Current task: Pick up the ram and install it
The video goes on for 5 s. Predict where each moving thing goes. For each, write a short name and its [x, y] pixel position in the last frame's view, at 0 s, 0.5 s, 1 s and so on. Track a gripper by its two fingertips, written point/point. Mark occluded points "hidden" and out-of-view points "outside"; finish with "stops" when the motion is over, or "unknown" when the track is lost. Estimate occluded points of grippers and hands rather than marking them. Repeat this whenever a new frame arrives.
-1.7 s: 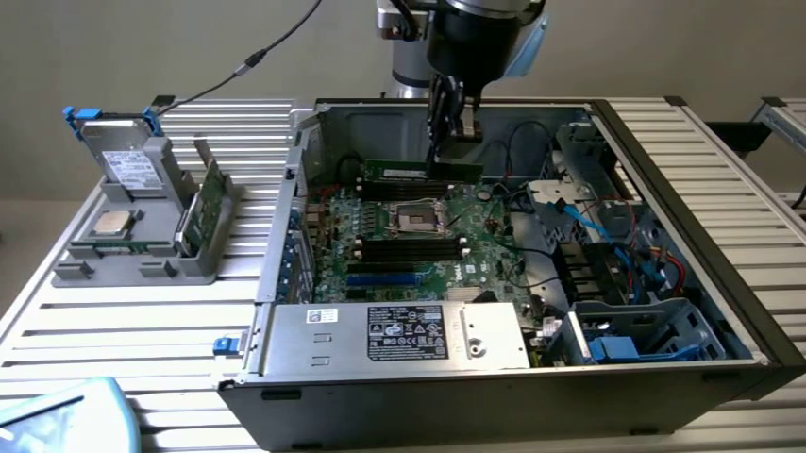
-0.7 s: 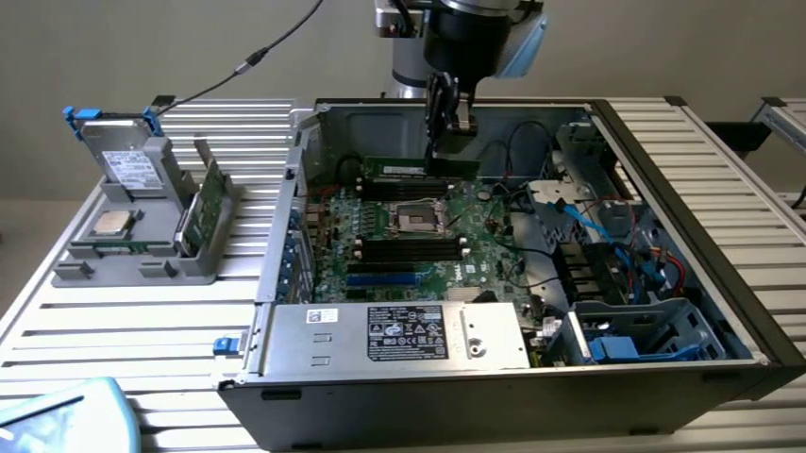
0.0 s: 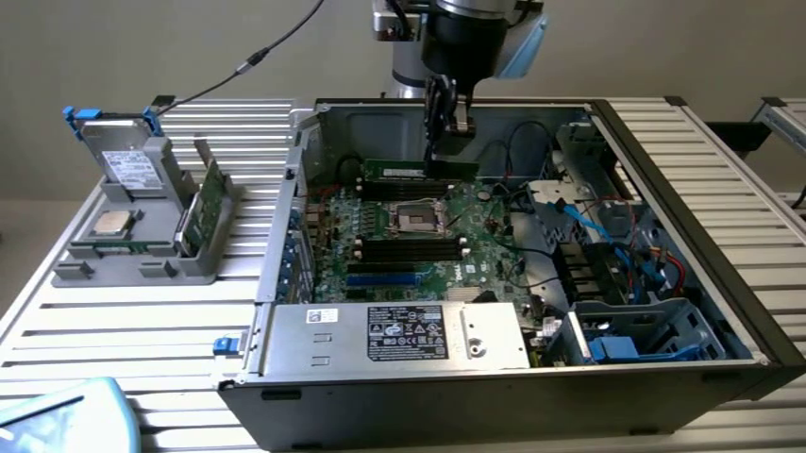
green RAM stick: [421, 170] [421, 173] [419, 177] [413, 182] [412, 187] [413, 196] [414, 204] [415, 210] [416, 216] [417, 222] [418, 228]
gripper: [432, 170]/[433, 172] [434, 172]/[435, 174] [431, 175]/[432, 177] [423, 180]/[424, 182] [421, 186]/[422, 188] [423, 194]/[424, 196] [425, 203]/[425, 205] [425, 209]/[426, 211] [425, 214]/[426, 216] [426, 220]/[427, 222] [427, 226]/[428, 228]

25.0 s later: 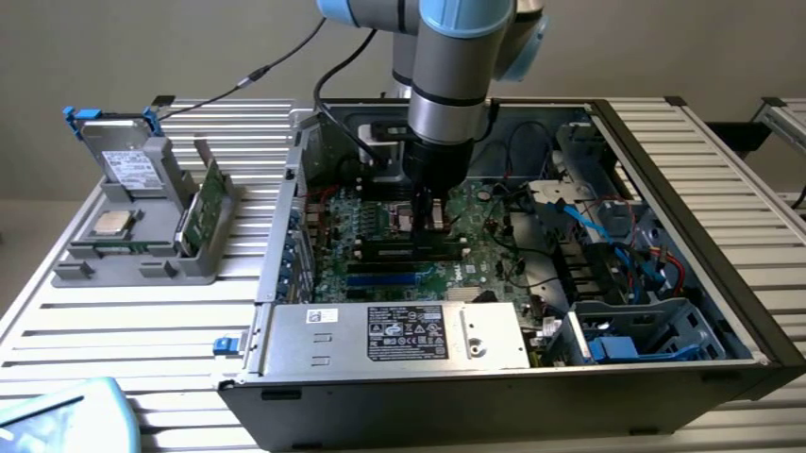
gripper: [418, 242]/[420, 251] [417, 238]/[421, 254] [417, 232]/[420, 248] [414, 226]/[418, 242] [414, 227]/[417, 241] [415, 232]/[416, 236] [415, 234]/[415, 234] [415, 234]/[415, 234] [416, 235]/[416, 235] [429, 238]/[429, 238] [436, 238]/[436, 239]

